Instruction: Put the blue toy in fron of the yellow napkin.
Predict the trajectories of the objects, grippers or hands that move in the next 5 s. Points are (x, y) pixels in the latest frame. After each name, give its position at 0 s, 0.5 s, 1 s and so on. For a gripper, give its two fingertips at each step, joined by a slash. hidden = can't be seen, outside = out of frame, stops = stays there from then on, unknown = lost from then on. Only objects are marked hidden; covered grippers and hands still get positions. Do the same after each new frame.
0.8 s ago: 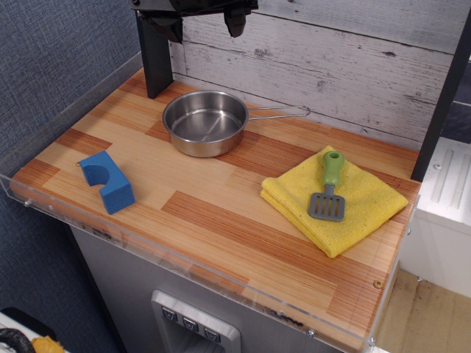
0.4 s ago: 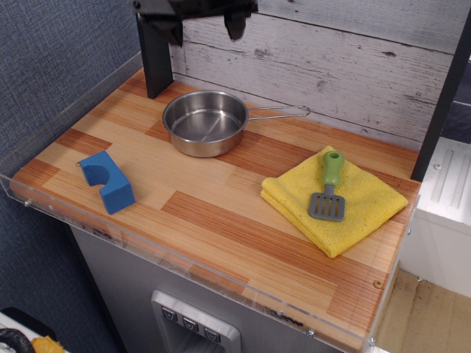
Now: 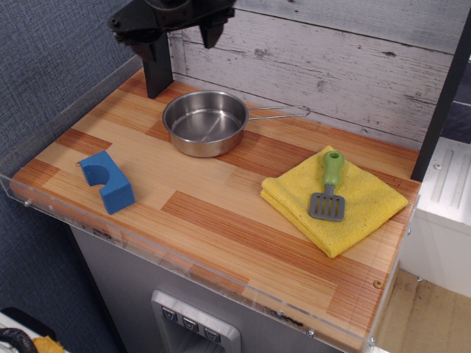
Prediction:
blue arch block: (107, 182) (107, 182) (107, 182) (107, 182) (104, 183) (100, 183) (91, 177) (74, 157) (71, 113) (130, 96) (188, 123)
black robot gripper: (149, 61)/(210, 47) (81, 79)/(137, 57) (69, 138)/(126, 115) (74, 183)/(130, 163) (79, 188)/(126, 174) (83, 188)/(119, 180) (80, 182)/(110, 177) (61, 161)/(92, 155) (58, 115)/(92, 109) (116, 96)/(153, 93) (175, 121)/(215, 123)

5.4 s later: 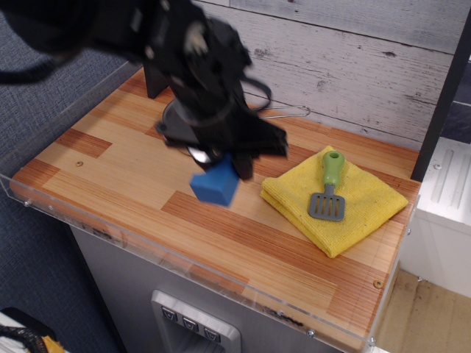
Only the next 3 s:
blue arch block: (219, 175) (230, 221) (231, 227) (231, 233) (232, 238) stops
black robot gripper: (208, 171)/(247, 178) (219, 215)/(257, 227) (220, 215)/(263, 228) (220, 215)/(269, 229) (220, 215)/(275, 230) (205, 115)/(264, 122) (197, 74)/(256, 79)

